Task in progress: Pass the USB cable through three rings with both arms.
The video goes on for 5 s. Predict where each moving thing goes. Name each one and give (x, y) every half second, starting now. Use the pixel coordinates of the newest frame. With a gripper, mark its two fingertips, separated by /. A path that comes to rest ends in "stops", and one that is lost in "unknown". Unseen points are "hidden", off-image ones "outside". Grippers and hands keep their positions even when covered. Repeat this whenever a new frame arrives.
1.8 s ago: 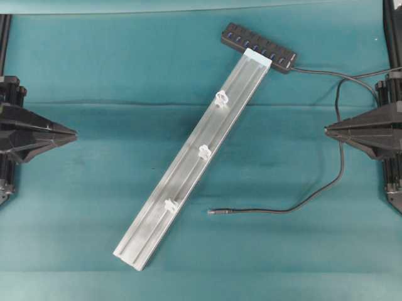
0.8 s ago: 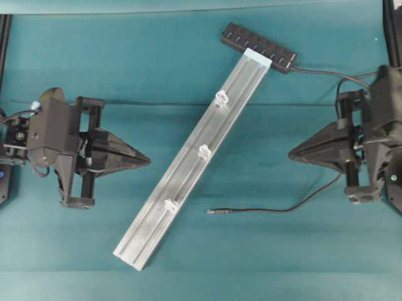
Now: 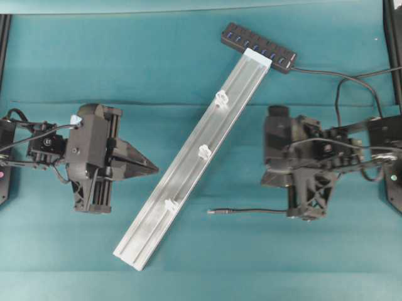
black USB cable: (340, 138) (340, 138) (340, 138) (340, 138) (340, 138) (340, 138) (340, 138) (340, 139) (341, 139) (343, 125) (345, 109)
robot's left gripper: (158, 171)/(158, 171) (158, 171)/(158, 171) (151, 171)/(151, 171) (133, 166)/(133, 166) (131, 166)/(131, 166) stops
robot's right gripper: (264, 185)/(264, 182) (265, 195)/(265, 179) (262, 217)/(264, 178) (243, 238)/(243, 200) (238, 238)/(238, 201) (236, 234)/(236, 202) (240, 226)/(241, 205) (241, 220)/(241, 214) (242, 219)/(242, 213) (246, 200)/(245, 194) (273, 145)/(272, 138)

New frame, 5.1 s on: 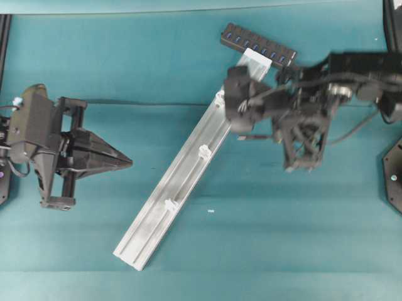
black USB cable: (345, 105) (346, 77) (345, 59) (340, 58) (337, 58) (335, 58) (334, 59) (332, 60) (329, 61) stops
robot's left gripper: (130, 163)/(130, 163) (125, 163)/(125, 163) (122, 161)/(122, 161) (116, 156)/(116, 156) (109, 147)/(109, 147) (110, 144)/(110, 144) (110, 145)/(110, 145) (110, 143)/(110, 143) stops
robot's right gripper: (277, 138)/(277, 131) (275, 83)/(275, 77) (299, 26)/(298, 20) (294, 14)/(292, 9) (274, 35)/(272, 30) (265, 47)/(262, 42) (260, 54)/(257, 49) (254, 64)/(251, 60) (250, 77)/(247, 73) (249, 73)/(245, 69) (242, 76)/(238, 72)

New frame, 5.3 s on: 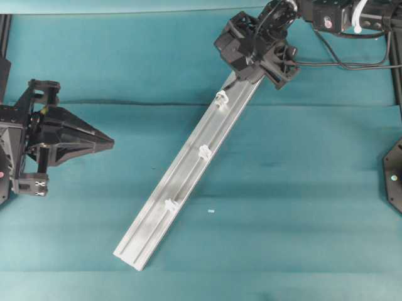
black USB cable: (327, 62) (322, 63) (320, 63) (319, 63) (319, 63) (319, 63) (319, 63) (319, 63) (319, 63) (318, 64) (314, 63)
robot's left gripper: (111, 140)/(111, 140) (117, 134)/(117, 134) (158, 126)/(158, 126) (171, 90)/(185, 120) (191, 94)/(207, 120) (214, 94)/(230, 118) (215, 94)/(230, 113) (223, 102)/(224, 104) (222, 102)/(223, 104) (221, 102)/(223, 104) (215, 109)/(217, 111)
robot's right gripper: (241, 79)/(237, 75) (238, 94)/(234, 90) (232, 95)/(228, 91) (232, 93)/(229, 89) (232, 93)/(229, 89) (232, 93)/(229, 89) (232, 93)/(228, 89) (232, 93)/(228, 89) (230, 91)/(227, 87) (247, 89)/(232, 56) (242, 105)/(228, 70)

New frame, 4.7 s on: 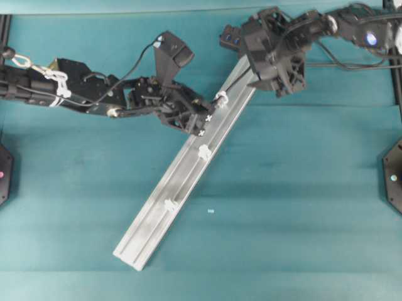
black USB cable: (317, 64) (312, 63) (307, 62) (303, 62) (300, 62) (299, 62) (299, 62) (298, 63) (298, 64) (298, 65) (297, 67)
robot's left gripper: (216, 105)/(218, 106) (215, 112)/(217, 114) (212, 124)/(215, 125) (213, 124)/(215, 125) (213, 125)/(215, 127) (214, 126)/(216, 128) (203, 116)/(226, 133) (161, 143)/(178, 166) (154, 149)/(170, 173) (145, 164)/(158, 192) (136, 166)/(147, 193)
robot's right gripper: (250, 86)/(239, 51) (233, 110)/(219, 75) (227, 122)/(211, 89) (225, 123)/(208, 95) (218, 117)/(215, 112) (220, 119)/(216, 114) (220, 120)/(216, 115) (225, 121)/(221, 116) (226, 124)/(221, 120) (227, 124)/(222, 120) (221, 133)/(216, 128)

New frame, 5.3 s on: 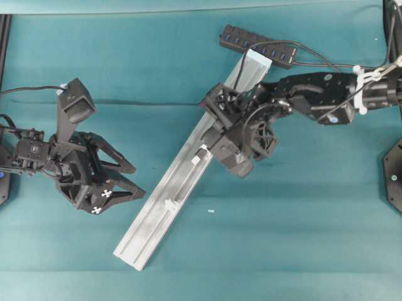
black USB cable: (296, 69) (295, 71) (295, 71) (295, 71) (295, 71) (295, 71) (295, 72) (293, 77) (290, 83) (288, 88) (288, 89)
robot's left gripper: (136, 167)/(147, 194) (149, 161)/(162, 185) (187, 148)/(203, 169) (198, 150)/(214, 169) (204, 156)/(208, 160) (204, 157)/(207, 160) (203, 158)/(205, 161) (194, 170)/(196, 172) (192, 172)/(194, 174) (189, 180)/(191, 182) (188, 181)/(190, 183)
robot's right gripper: (213, 142)/(209, 137) (211, 148)/(207, 143) (210, 148)/(206, 144) (210, 148)/(206, 144) (210, 149)/(206, 144) (211, 149)/(206, 145) (223, 163)/(201, 136) (229, 158)/(209, 128) (228, 162)/(207, 133) (210, 172)/(190, 145) (204, 179)/(188, 161)

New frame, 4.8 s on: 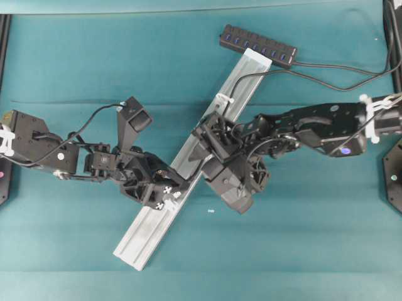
black USB cable: (288, 89) (288, 89) (288, 89) (288, 89) (288, 90) (286, 92) (280, 99) (274, 106) stops
robot's left gripper: (188, 180)/(190, 183) (187, 181)/(189, 183) (187, 180)/(189, 182) (180, 172)/(194, 193) (136, 194)/(144, 220) (122, 196)/(128, 224) (120, 197)/(127, 224) (123, 200)/(132, 227) (132, 203)/(141, 229) (146, 208)/(155, 233) (163, 203)/(175, 226)
robot's right gripper: (208, 181)/(187, 156) (195, 173)/(191, 168) (196, 175)/(192, 170) (198, 175)/(193, 170) (195, 174)/(191, 169) (194, 179)/(189, 175) (183, 194)/(178, 190) (172, 204)/(167, 200) stops

